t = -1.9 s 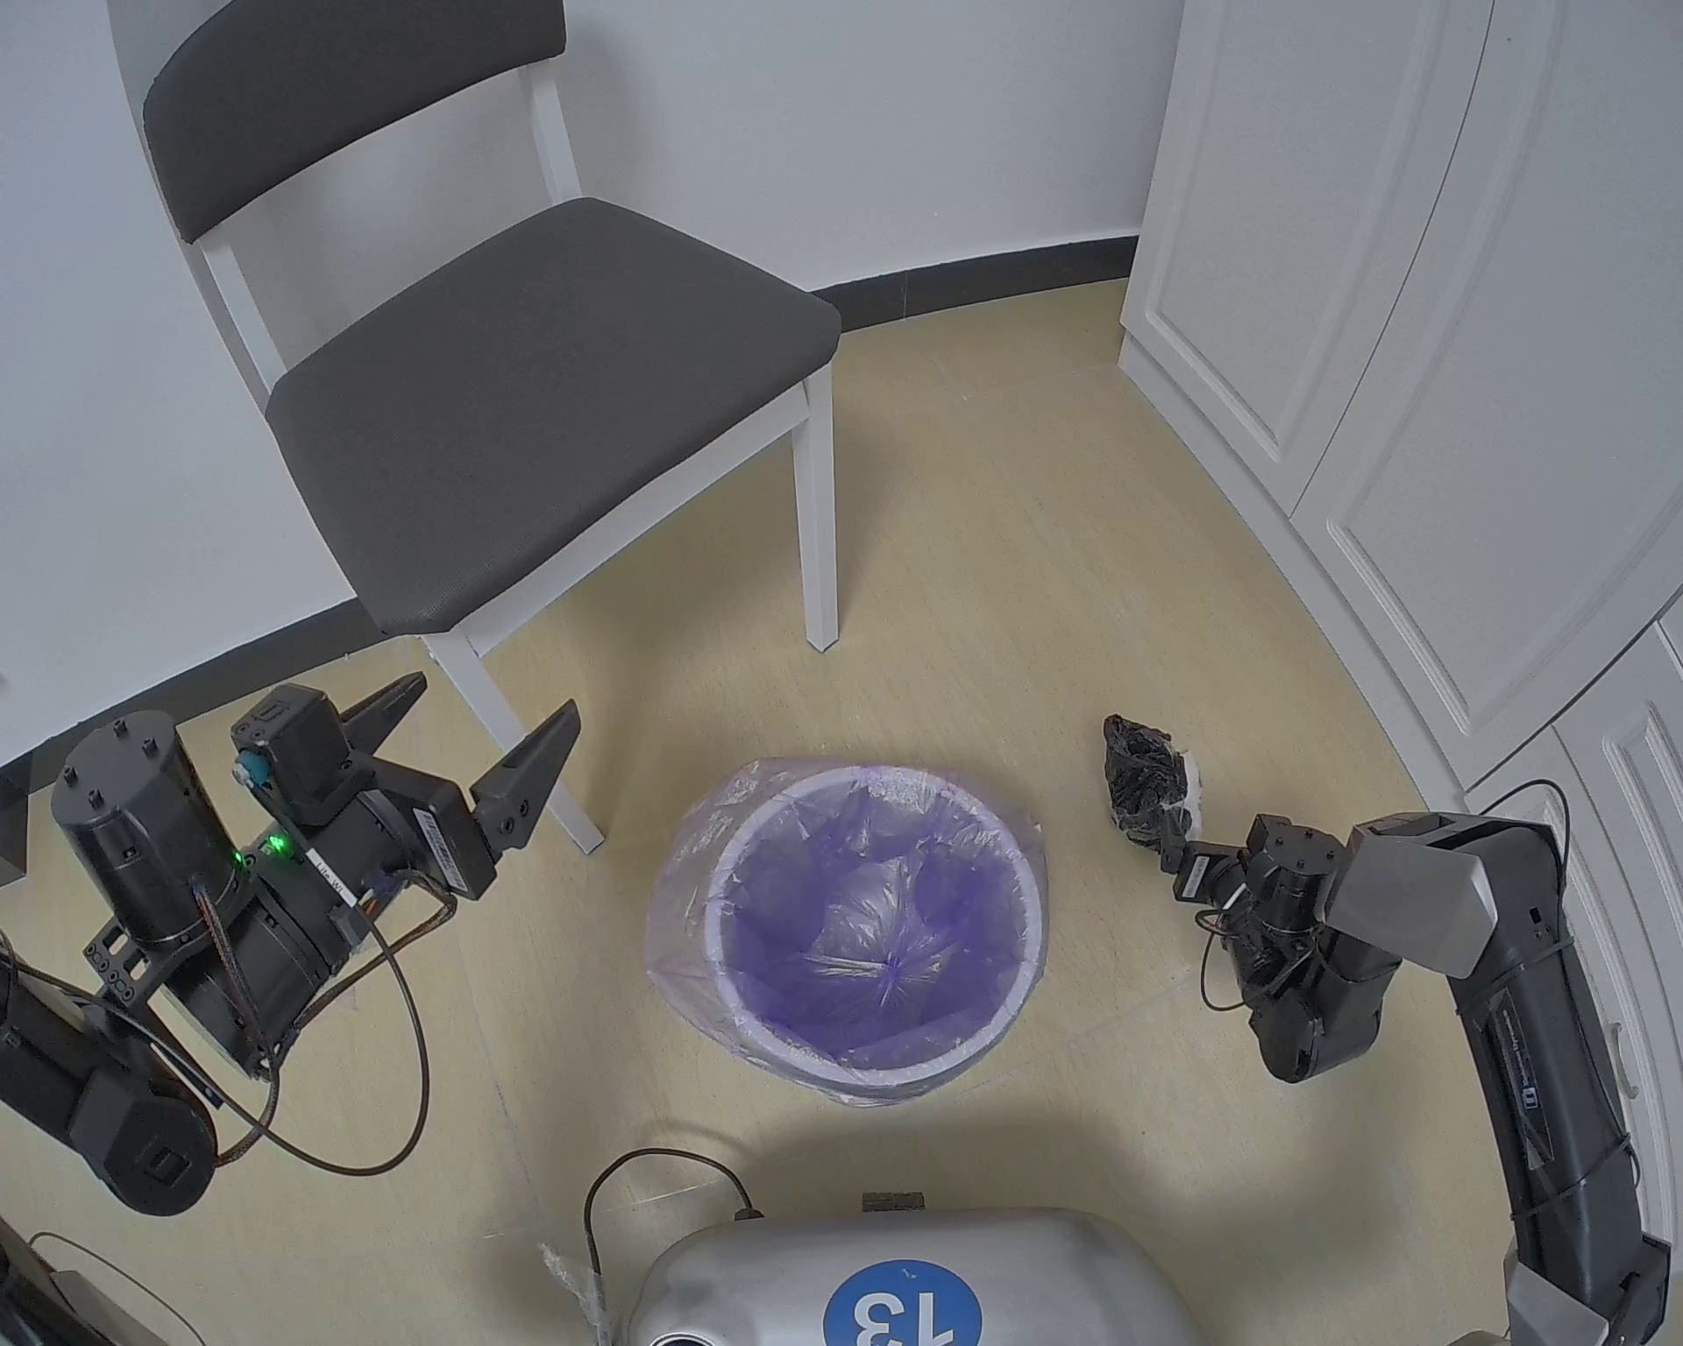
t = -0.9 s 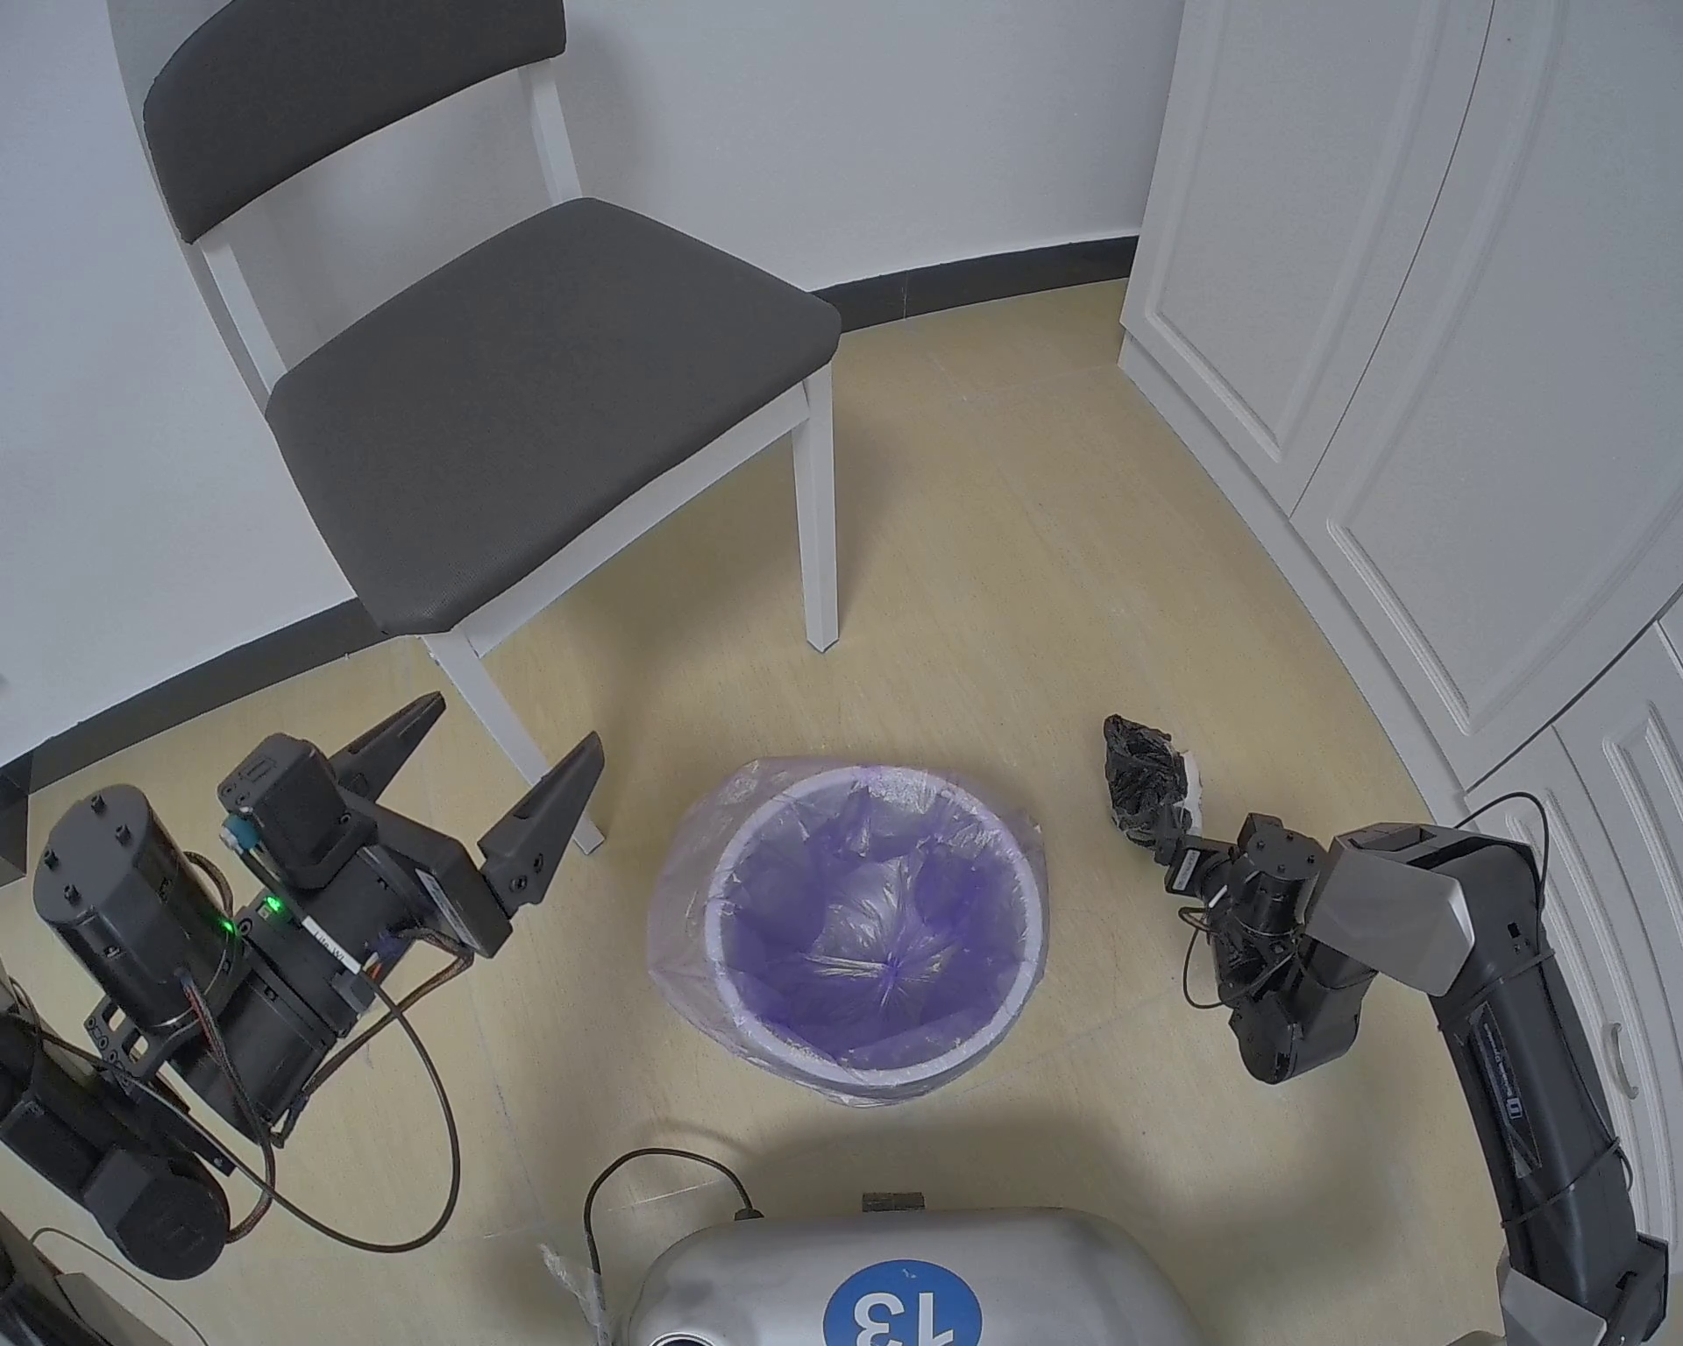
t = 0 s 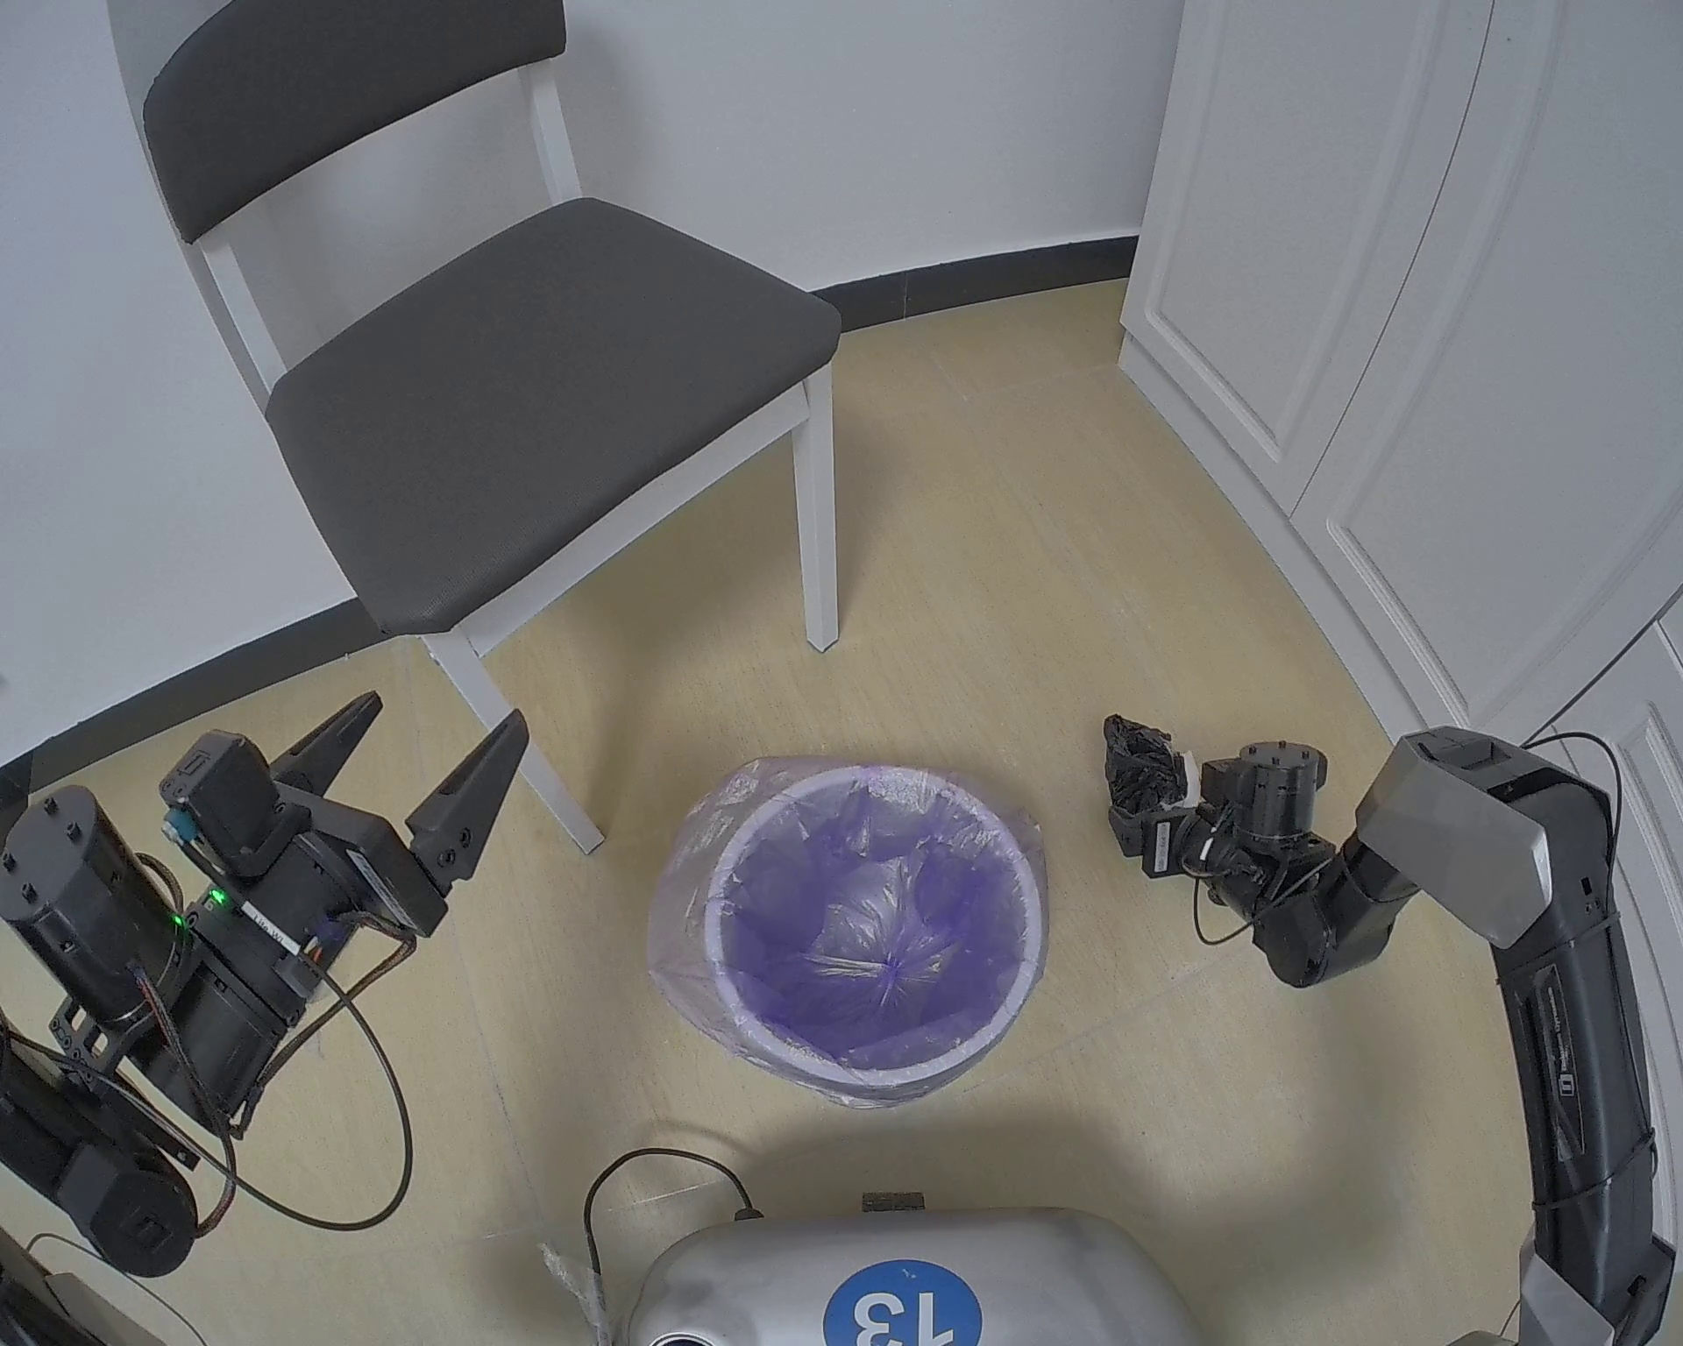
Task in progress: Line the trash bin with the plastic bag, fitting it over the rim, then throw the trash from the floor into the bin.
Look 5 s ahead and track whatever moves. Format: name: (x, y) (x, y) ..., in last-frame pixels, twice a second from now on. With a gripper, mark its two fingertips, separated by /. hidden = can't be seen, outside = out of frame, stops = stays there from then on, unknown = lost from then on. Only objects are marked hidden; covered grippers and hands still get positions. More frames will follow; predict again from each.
crumpled black plastic: (1144, 781) (1144, 781) (1144, 781) (1147, 783) (1165, 802) (1203, 748) (1265, 615) (1118, 634) (894, 844) (830, 927) (838, 944)
white plastic wrapper: (1178, 794) (1178, 794) hidden hidden hidden hidden hidden (1147, 589) (934, 776) (879, 851) (889, 875)
robot's left gripper: (381, 706)/(522, 733) (386, 689)/(527, 711) (404, 711)/(546, 736) (406, 719)/(548, 747) (432, 745)/(580, 783) (420, 737)/(572, 786) (380, 698)/(537, 753) (340, 655)/(500, 713) (333, 662)/(488, 715) (347, 700)/(497, 749) (346, 702)/(493, 753)
robot's right gripper: (1112, 798)/(1206, 788) (1097, 756)/(1189, 743) (1088, 761)/(1178, 748) (1138, 770)/(1147, 769) (1160, 791)/(1167, 790) (1196, 763)/(1203, 761) (1251, 583)/(1259, 581) (1083, 657)/(1093, 650) (870, 850)/(879, 841) (822, 925)/(830, 917) (867, 932)/(874, 925)

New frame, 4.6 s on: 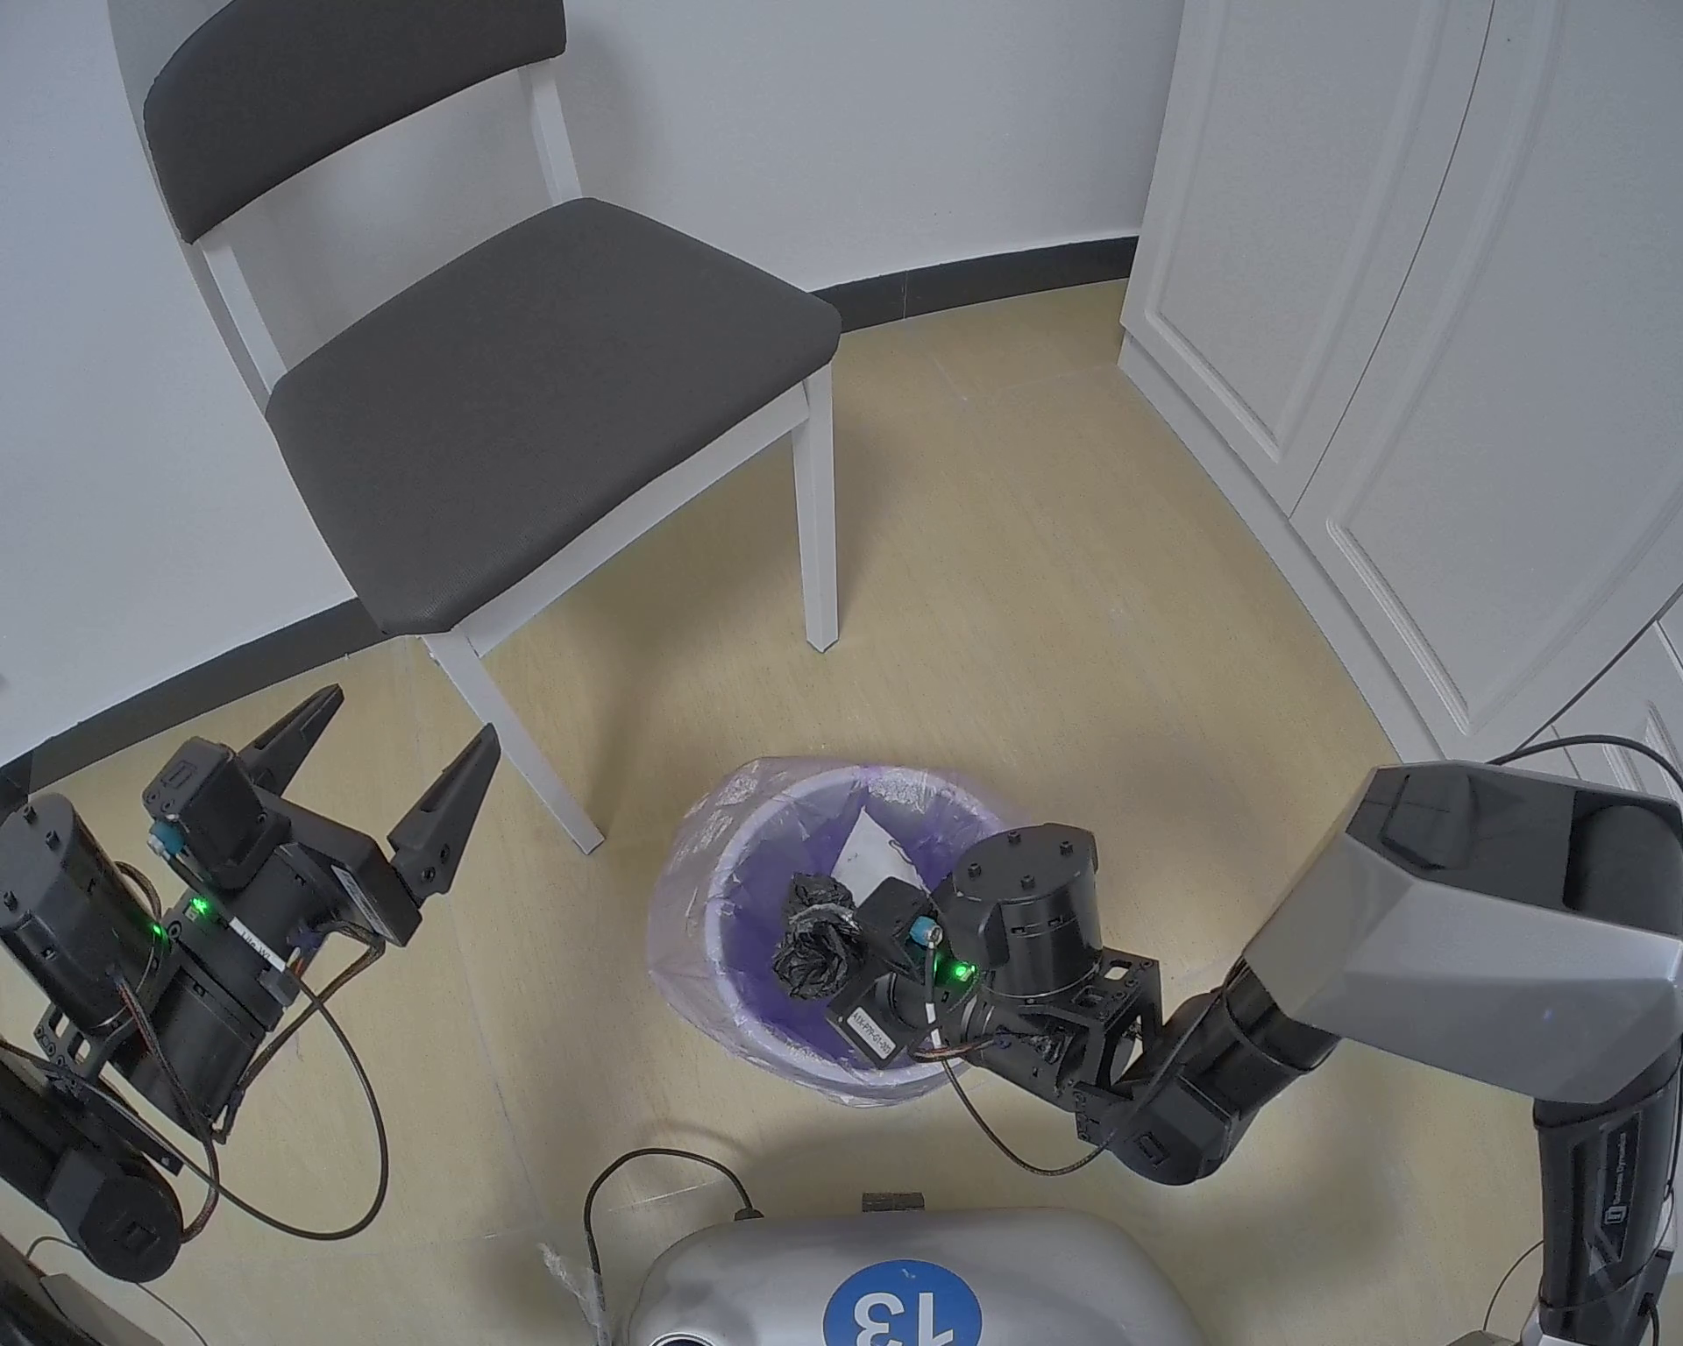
crumpled black plastic: (823, 941) (841, 944) (847, 948) (837, 946) (836, 948) (840, 970) stops
white plastic wrapper: (873, 865) (893, 878) (899, 890) (890, 893) (886, 899) (881, 923) stops
robot's left gripper: (345, 701)/(494, 750) (345, 702)/(492, 752) (343, 701)/(490, 751) (343, 706)/(491, 758) (342, 703)/(489, 754) (343, 703)/(490, 754) (362, 716)/(512, 775) (396, 744)/(551, 821) stops
robot's right gripper: (828, 927)/(836, 919) (868, 932)/(875, 925) (851, 945)/(858, 939) (843, 932)/(850, 926) (827, 950)/(869, 912) (802, 966)/(895, 883) (850, 893)/(949, 793) (1075, 834)/(1153, 723) (1075, 786)/(1158, 702) (1026, 712)/(1125, 744) (1008, 705)/(1075, 796)

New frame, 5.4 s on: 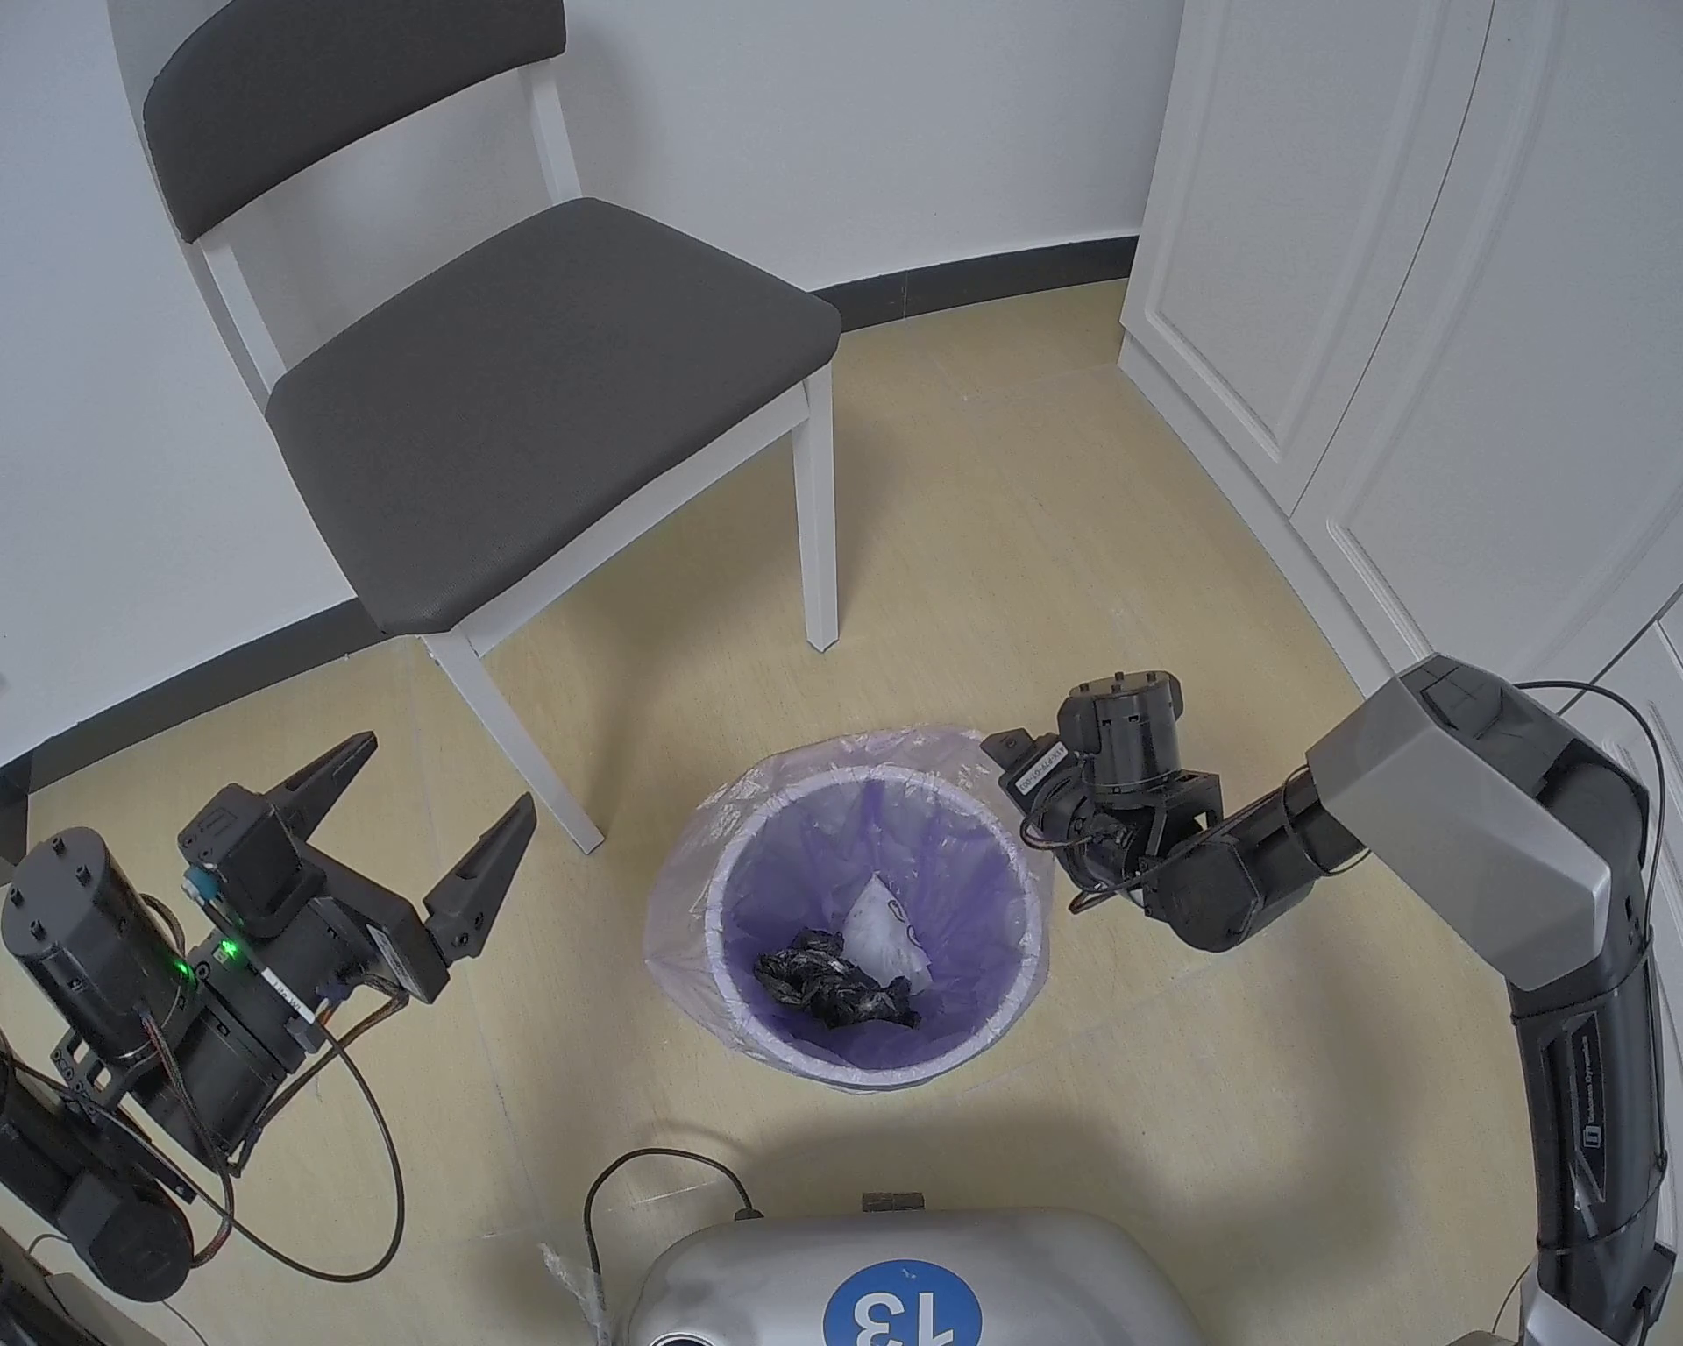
robot's left gripper: (378, 749)/(530, 817) (381, 752)/(532, 820) (388, 758)/(540, 828) (400, 770)/(550, 840) (401, 771)/(551, 841) (401, 771)/(551, 841) (397, 768)/(548, 838) (398, 777)/(549, 848) (403, 794)/(553, 867) (424, 831)/(570, 904) (499, 906)/(616, 999)
robot's right gripper: (986, 748)/(1055, 838) (997, 800)/(1015, 821) (1016, 791)/(1019, 794) (1021, 802)/(1024, 806) (1033, 801)/(1037, 805) (1017, 802)/(1040, 824) (1039, 758)/(1116, 828) (1056, 830)/(1152, 868) (1012, 861)/(1112, 875) (1040, 835)/(1135, 838) (1033, 864)/(1128, 858)

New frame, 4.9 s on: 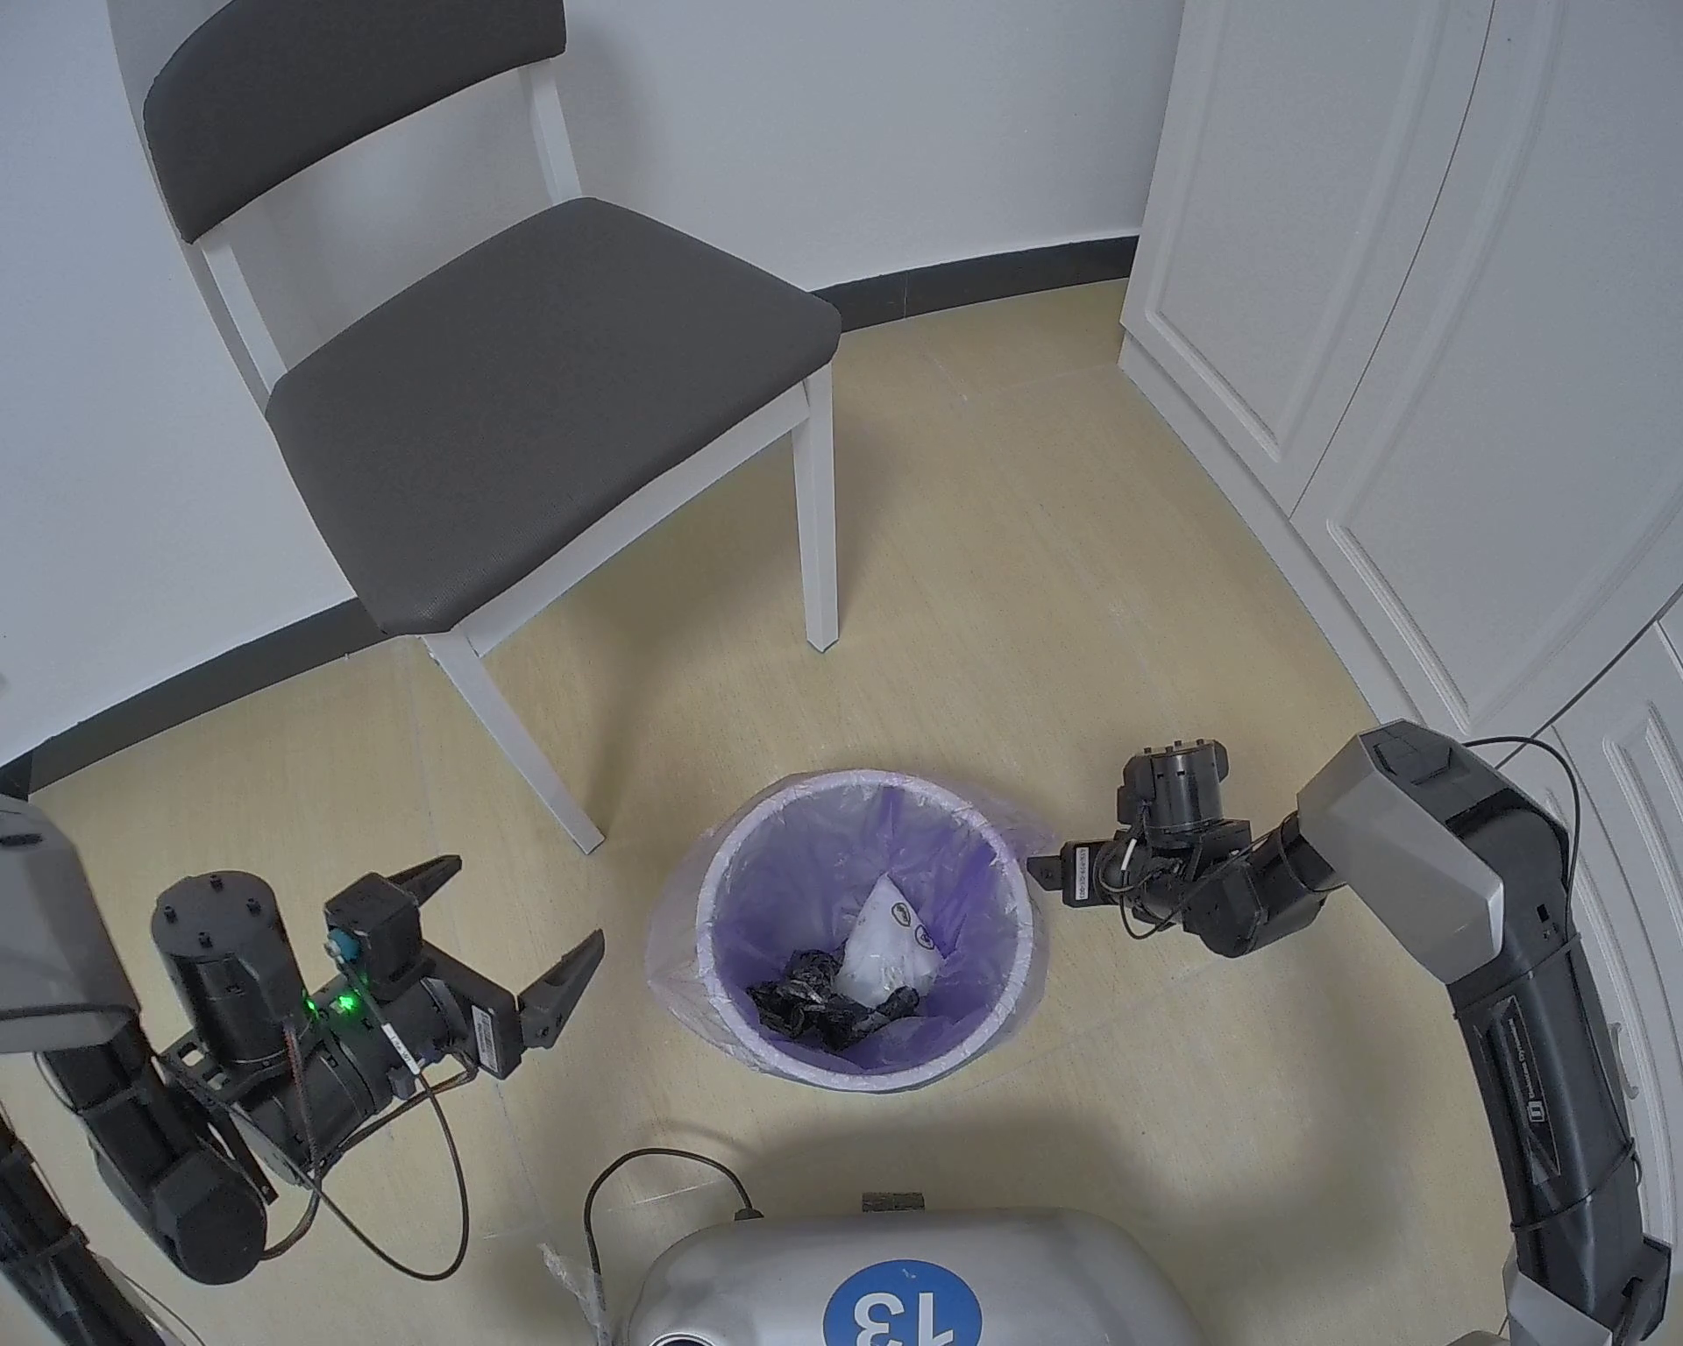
crumpled black plastic: (828, 999) (828, 999) (828, 999) (825, 997) (809, 986) (797, 978) (799, 978) (830, 998) stops
round trash bin: (865, 931) (865, 931) (865, 931) (865, 931) (862, 931) (861, 931) (865, 931) (891, 944) stops
purple plastic bag: (852, 928) (856, 928) (859, 928) (863, 927) (866, 922) (867, 917) (865, 917) (887, 926) stops
robot's left gripper: (473, 880)/(604, 962) (558, 956)/(641, 1050) (647, 947)/(710, 1041) (681, 962)/(688, 972) (685, 931)/(687, 935) (725, 902)/(727, 906) (740, 908)/(742, 912) (708, 870)/(758, 943) (664, 844)/(718, 924) (614, 809)/(677, 895) (606, 837)/(671, 929)
robot's right gripper: (1032, 861)/(1126, 856) (1056, 855)/(1152, 845) (1068, 833)/(1166, 816) (1084, 832)/(1181, 814) (1074, 827)/(1170, 802) (1044, 842)/(1135, 807) (986, 867)/(1073, 825) (995, 873)/(1081, 832) (1022, 865)/(1108, 824) (1102, 841)/(1189, 800) (1084, 833)/(1175, 791)

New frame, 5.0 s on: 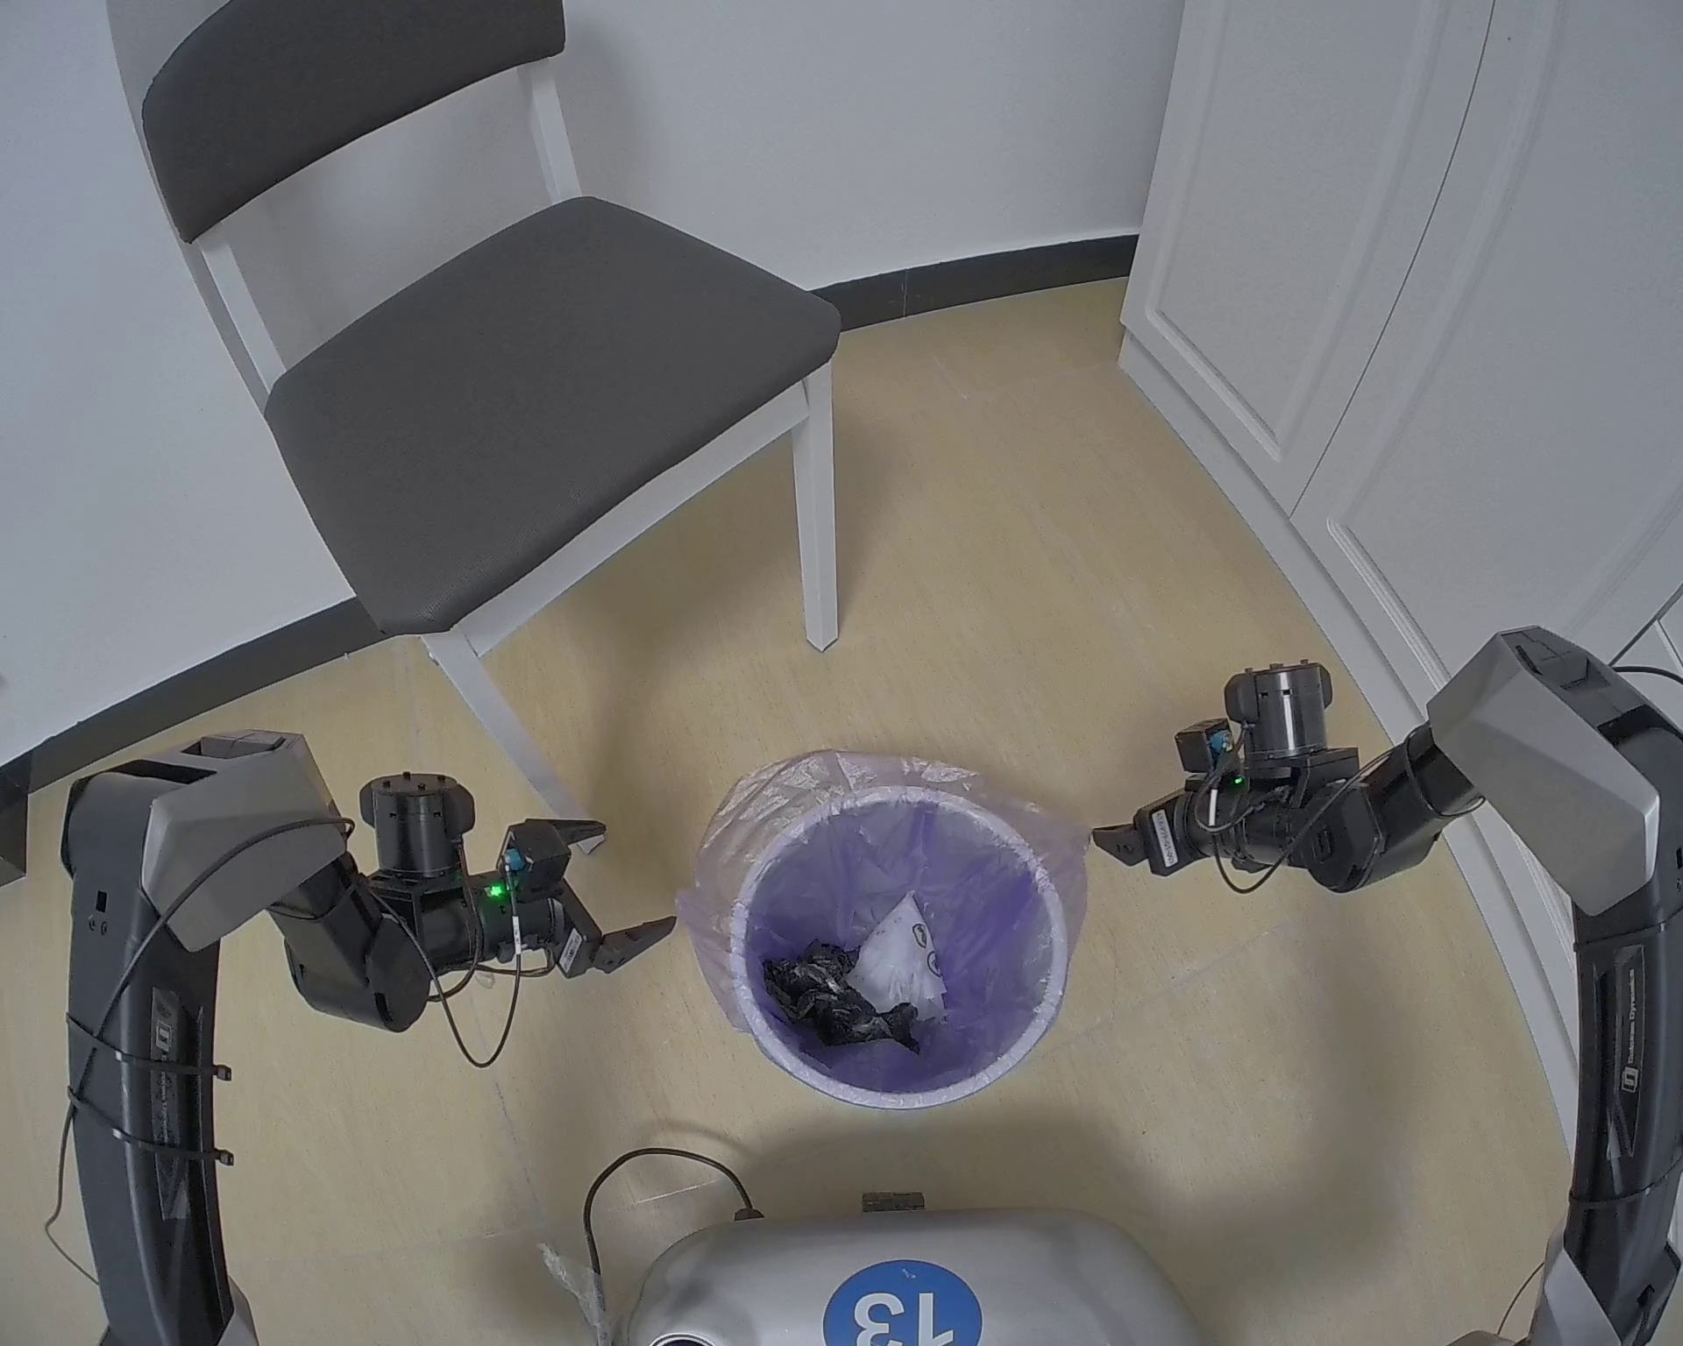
robot's left gripper: (606, 837)/(671, 929) (595, 839)/(664, 933) (611, 837)/(680, 931) (661, 829)/(728, 912) (620, 827)/(691, 910) (488, 780)/(582, 874) (408, 695)/(530, 804) (208, 677)/(331, 783) outside outside outside
robot's right gripper: (1084, 833)/(1175, 791) (1015, 864)/(1106, 821) (1077, 831)/(1172, 792) (1240, 774)/(1341, 737) (1291, 770)/(1392, 729) (1323, 775)/(1431, 737) (1387, 706)/(1502, 690) (1555, 593)/(1653, 610) outside outside outside

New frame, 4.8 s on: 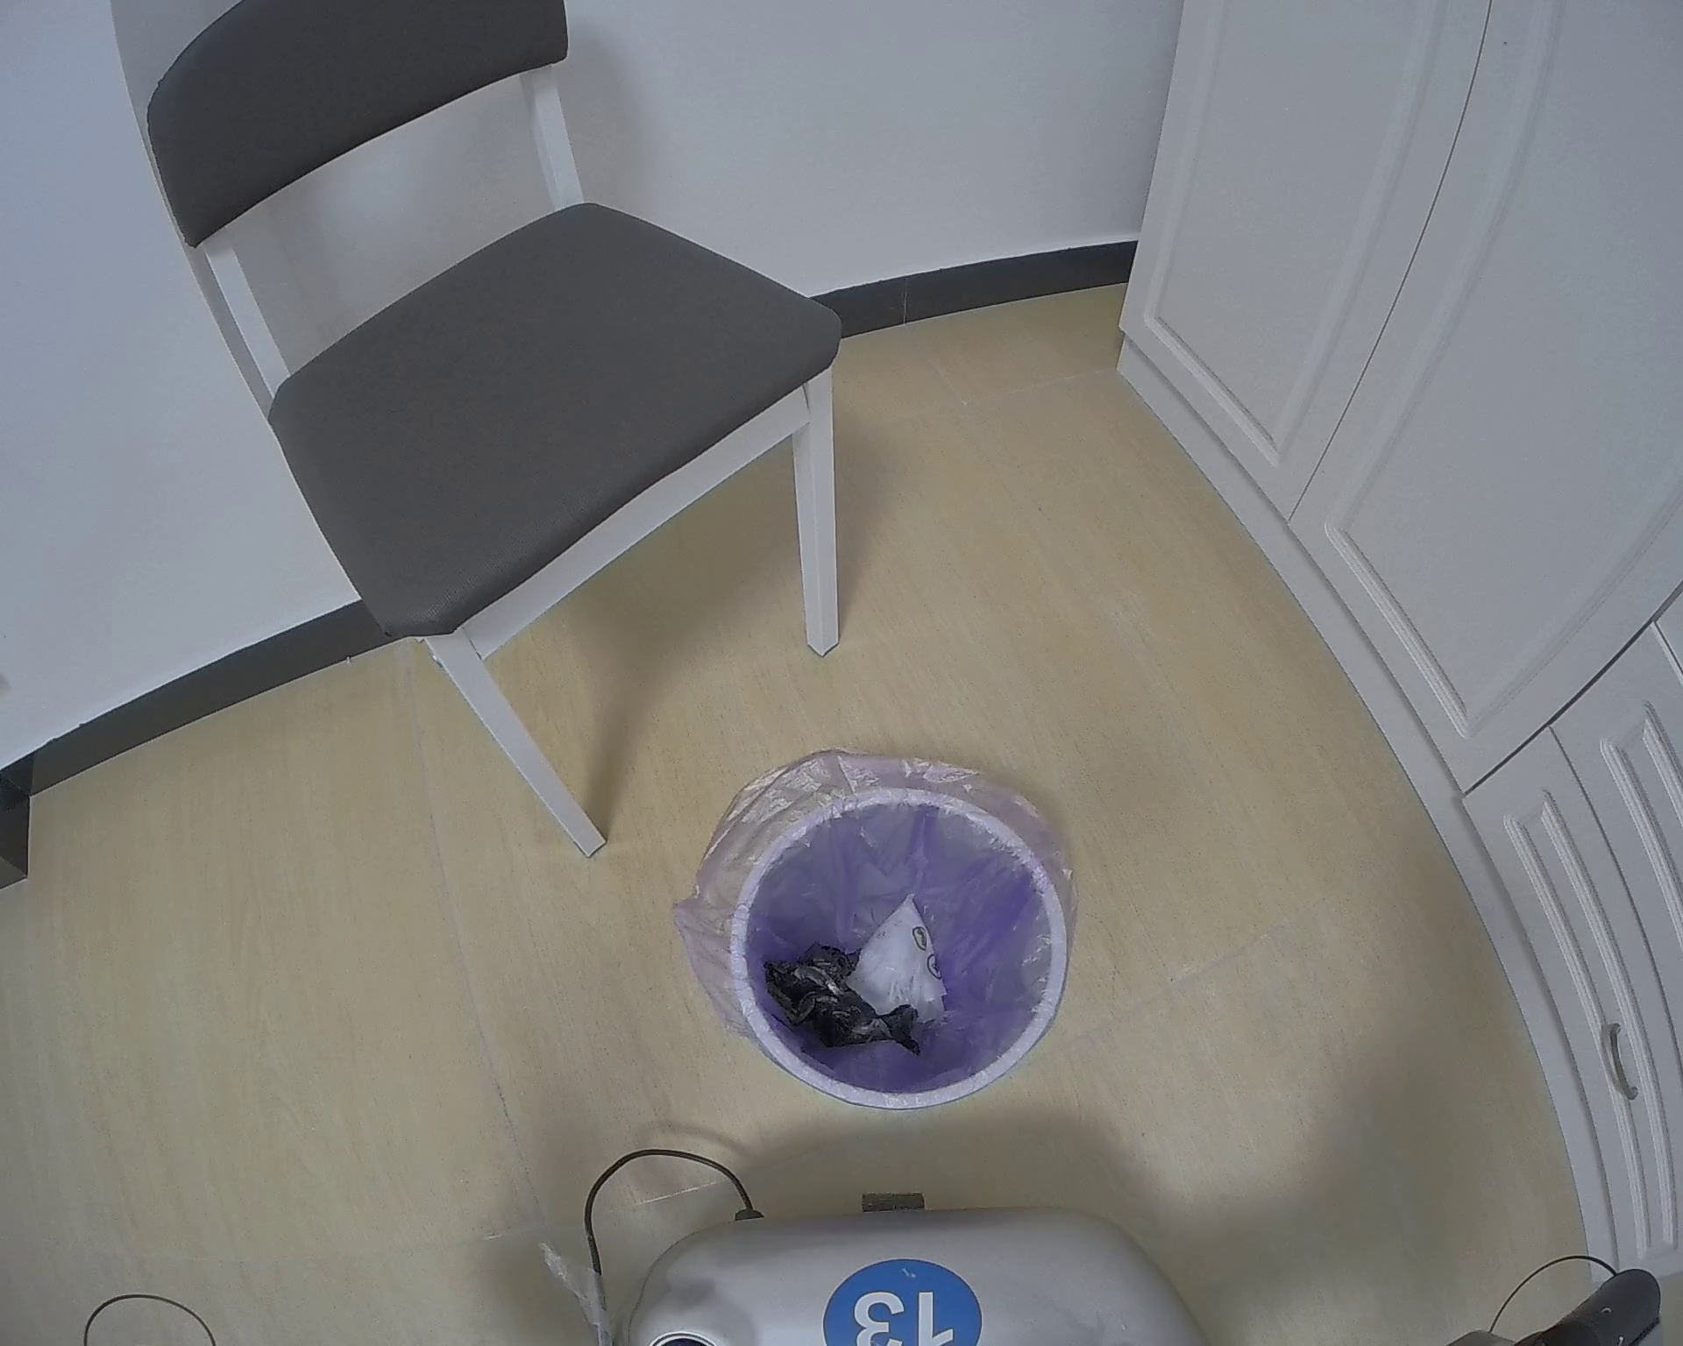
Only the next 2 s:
robot's left gripper: outside outside outside (75, 1114)/(198, 1186) (91, 1128)/(213, 1194)
robot's right gripper: outside outside outside (1631, 1084)/outside (1595, 1120)/outside

